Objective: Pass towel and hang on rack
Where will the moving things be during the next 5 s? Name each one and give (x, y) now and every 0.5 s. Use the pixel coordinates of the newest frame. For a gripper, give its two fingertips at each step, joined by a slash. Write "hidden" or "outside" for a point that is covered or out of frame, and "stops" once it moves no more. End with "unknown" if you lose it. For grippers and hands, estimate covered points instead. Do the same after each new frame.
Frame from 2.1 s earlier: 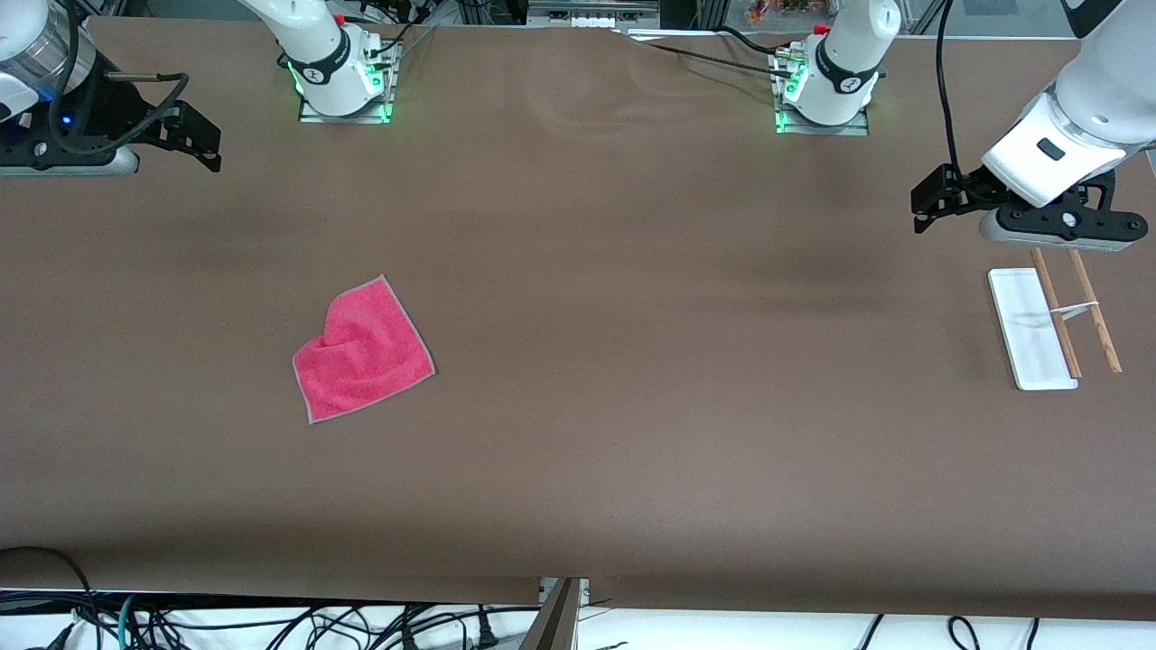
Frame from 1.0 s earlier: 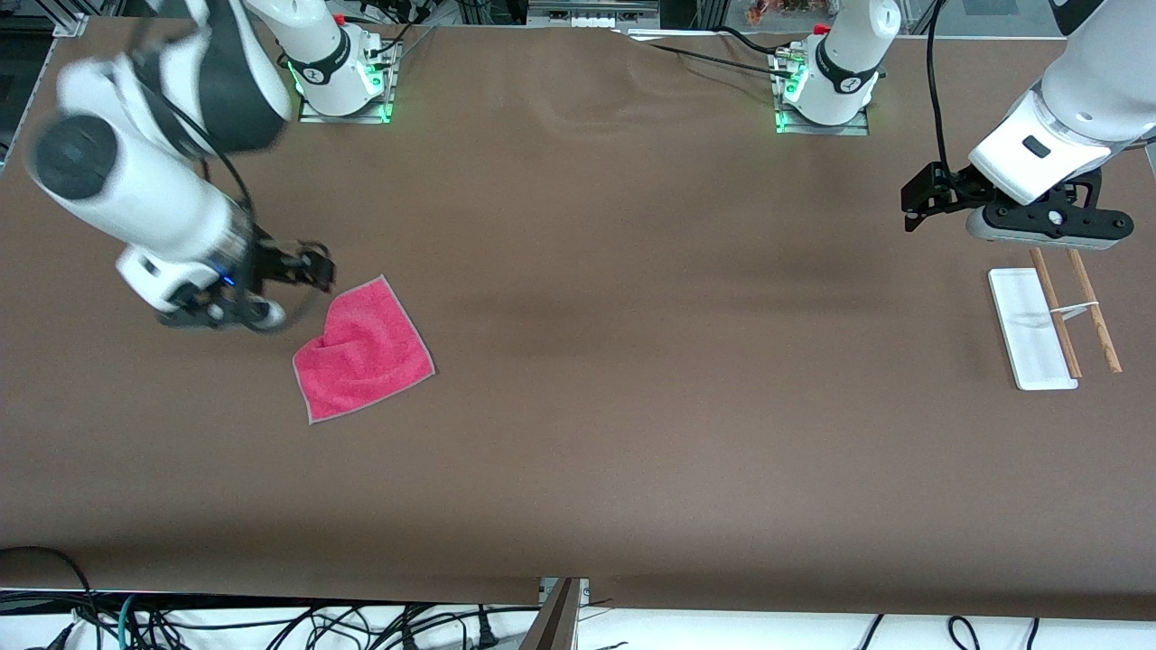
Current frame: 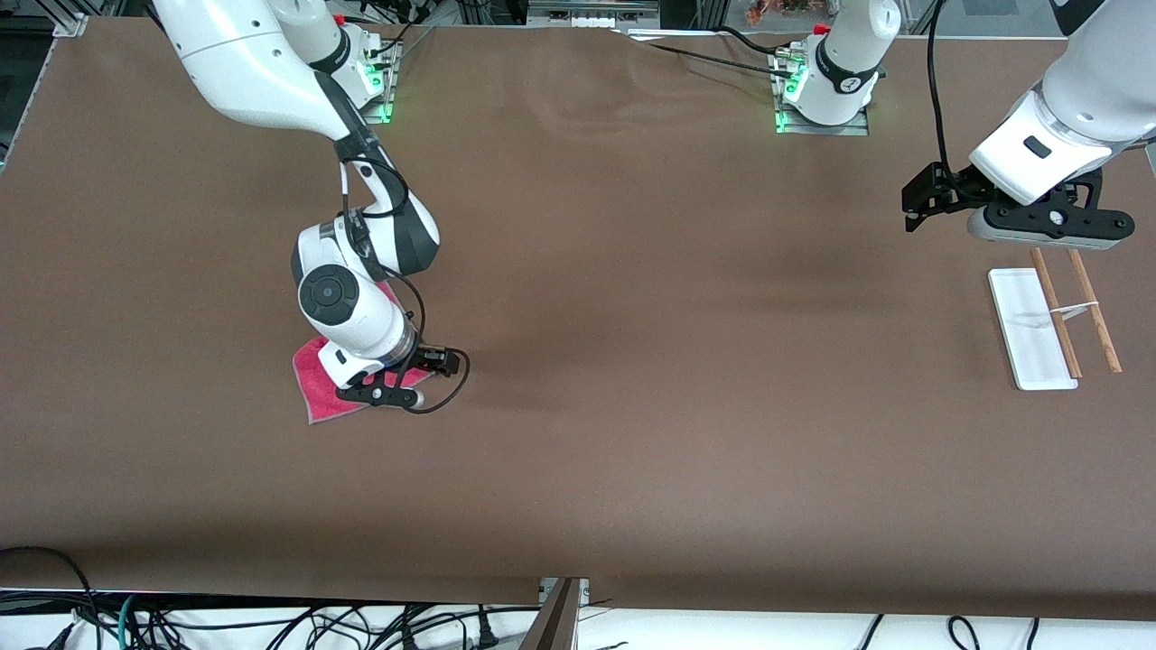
pink and gray towel: (361, 354) (361, 354) (361, 354) (363, 356) (373, 360) (397, 360) (451, 326) (542, 277) (610, 239) (635, 229) (642, 232)
robot's left gripper: (910, 224)/(984, 232) (910, 224)/(984, 232) (910, 224)/(984, 232) (910, 224)/(984, 232) (910, 224)/(984, 232) (908, 224)/(982, 232) (909, 222)/(984, 229) (912, 221)/(986, 228) (855, 190)/(916, 212) (774, 194)/(798, 246) (702, 210)/(709, 272)
robot's right gripper: (398, 368)/(446, 373) (404, 370)/(447, 374) (406, 367)/(445, 372) (415, 370)/(435, 372) (422, 372)/(423, 372) (405, 349)/(406, 349) (423, 293)/(425, 294) (532, 237)/(533, 238) (618, 193)/(619, 194) (644, 184)/(644, 184) (648, 185)/(648, 185)

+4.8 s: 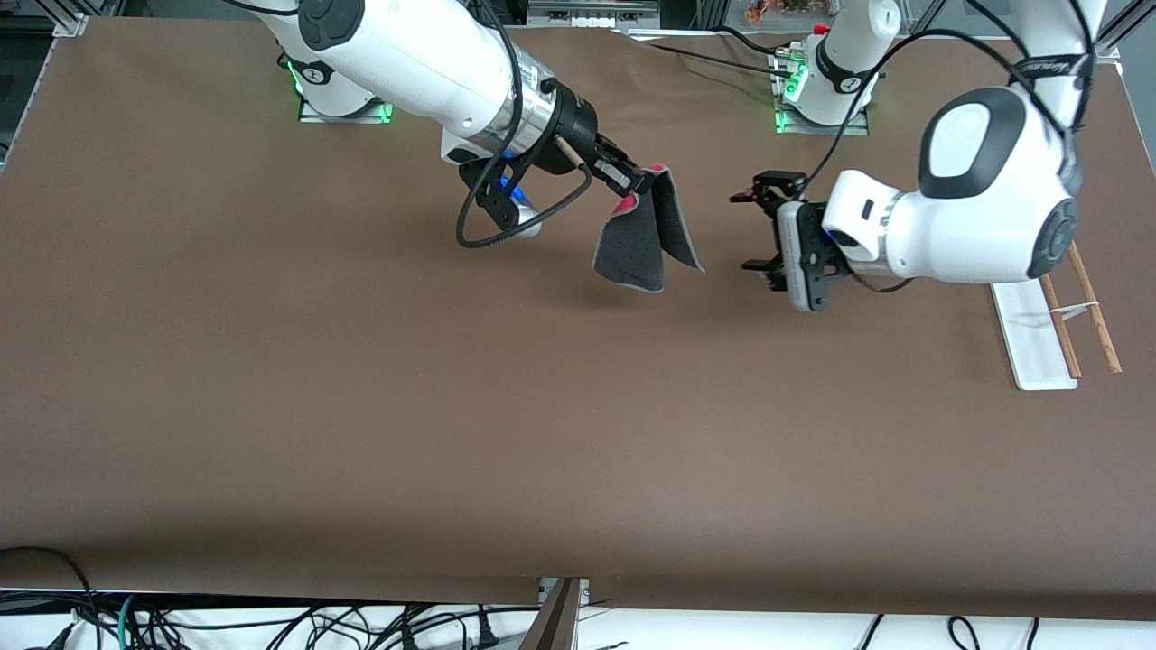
pink and gray towel: (643, 233) (641, 231) (639, 229) (639, 228) (659, 244) (680, 260) (754, 284) (908, 319) (1012, 326) (1067, 298) (1105, 280)
robot's left gripper: (735, 200)/(746, 260) (684, 219)/(687, 283) (668, 224)/(665, 276) (664, 241)/(663, 245) (665, 242)/(664, 244) (675, 244)/(675, 245) (748, 254)/(747, 255) (918, 286)/(919, 288) (1048, 299)/(1048, 300) (1105, 275)/(1104, 276) outside
robot's right gripper: (647, 185)/(648, 186) (648, 185)/(649, 186) (648, 185)/(649, 186) (648, 185)/(649, 186) (636, 180)/(654, 197) (583, 197)/(617, 243) (484, 223)/(525, 261) (273, 240)/(326, 254) (168, 251)/(236, 253) (165, 240)/(233, 240) (144, 239)/(213, 241)

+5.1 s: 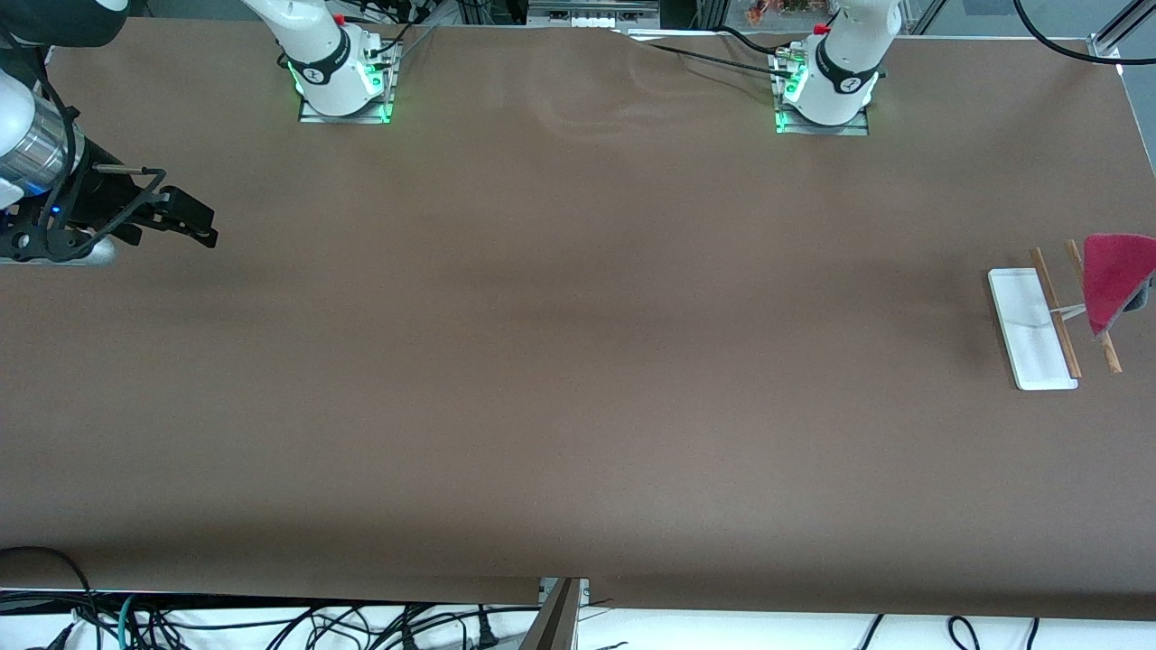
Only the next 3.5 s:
pink and gray towel: (1116, 276) (1101, 286) (1086, 296) stops
robot's left gripper: outside (1151, 271)/(1150, 272) (1124, 280)/(1120, 286) (1145, 263)/(1117, 305) outside/(1129, 313) outside (1068, 270)/(1094, 331) (962, 239)/(1025, 279)

